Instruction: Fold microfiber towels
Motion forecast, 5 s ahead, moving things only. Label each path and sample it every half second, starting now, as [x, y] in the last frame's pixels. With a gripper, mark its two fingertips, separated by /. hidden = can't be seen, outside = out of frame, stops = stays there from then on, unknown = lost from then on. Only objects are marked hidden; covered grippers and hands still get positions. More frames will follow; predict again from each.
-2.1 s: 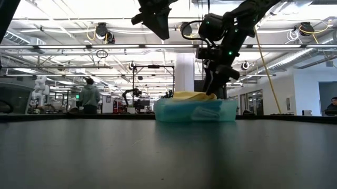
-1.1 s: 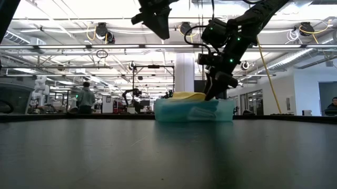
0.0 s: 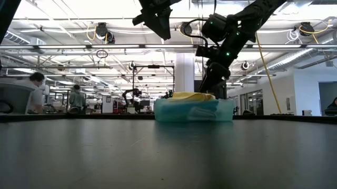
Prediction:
yellow microfiber towel: [192, 97] [192, 97] [192, 97] [192, 97] [192, 97] [194, 96] [199, 93] [201, 95] stops
robot's left gripper: [166, 40]/[170, 39] [166, 40]/[170, 39] [166, 40]/[170, 39] [166, 40]/[170, 39] [166, 40]/[170, 39] [166, 40]/[170, 39] [166, 40]/[170, 39] [166, 40]/[170, 39] [166, 40]/[169, 39] [175, 43]/[177, 42] [193, 83]/[195, 82]
robot's right gripper: [200, 92]/[200, 90] [199, 94]/[200, 91] [201, 95]/[202, 93] [202, 99]/[204, 97] [202, 98]/[202, 97] [208, 97]/[208, 97] [212, 83]/[212, 83] [217, 93]/[217, 93] [218, 90]/[218, 87] [212, 65]/[214, 64] [222, 19]/[225, 25]

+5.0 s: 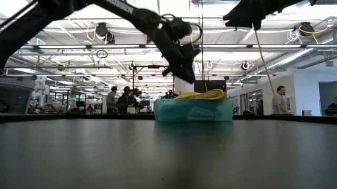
yellow microfiber towel: [201, 96] [201, 96] [201, 96] [201, 96] [201, 96] [201, 96] [201, 96] [201, 96] [201, 96] [201, 96] [194, 97]
robot's left gripper: [192, 81]/[195, 79] [191, 92]/[194, 90] [190, 92]/[192, 90] [187, 92]/[190, 90] [175, 79]/[178, 77] [178, 85]/[183, 82] [179, 92]/[186, 88] [179, 99]/[186, 95] [184, 97]/[191, 93] [186, 96]/[187, 95] [170, 105]/[170, 105]
robot's right gripper: [222, 20]/[224, 26] [223, 26]/[225, 32] [223, 27]/[225, 33] [223, 26]/[225, 32] stops

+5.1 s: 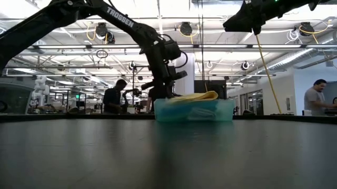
robot's left gripper: [170, 102]/[170, 102] [173, 99]/[177, 98] [167, 90]/[173, 88] [162, 58]/[167, 55] [151, 49]/[157, 47] [153, 47]/[160, 46] [167, 55]/[173, 54] [181, 98]/[181, 98] [179, 110]/[179, 110] [176, 77]/[176, 77] [154, 35]/[154, 35]
robot's right gripper: [223, 26]/[224, 30] [223, 26]/[224, 30] [223, 27]/[225, 31] [201, 58]/[201, 58] [205, 103]/[205, 103] [202, 108]/[202, 108] [207, 74]/[207, 74] [203, 98]/[203, 98] [204, 116]/[204, 116] [201, 82]/[201, 82] [216, 29]/[216, 29]

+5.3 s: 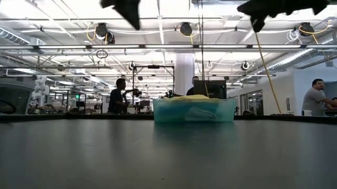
robot's left gripper: [142, 30]/[143, 29] [125, 53]/[126, 53] [117, 59]/[117, 58] [105, 76]/[105, 76] [100, 86]/[100, 85] [99, 86]/[98, 85] [96, 85]/[96, 85] stops
robot's right gripper: [235, 10]/[235, 10] [251, 3]/[251, 3] outside [254, 38]/[254, 38] [250, 43]/[250, 43] [251, 42]/[251, 42] [271, 31]/[271, 31] [267, 39]/[267, 39] stops

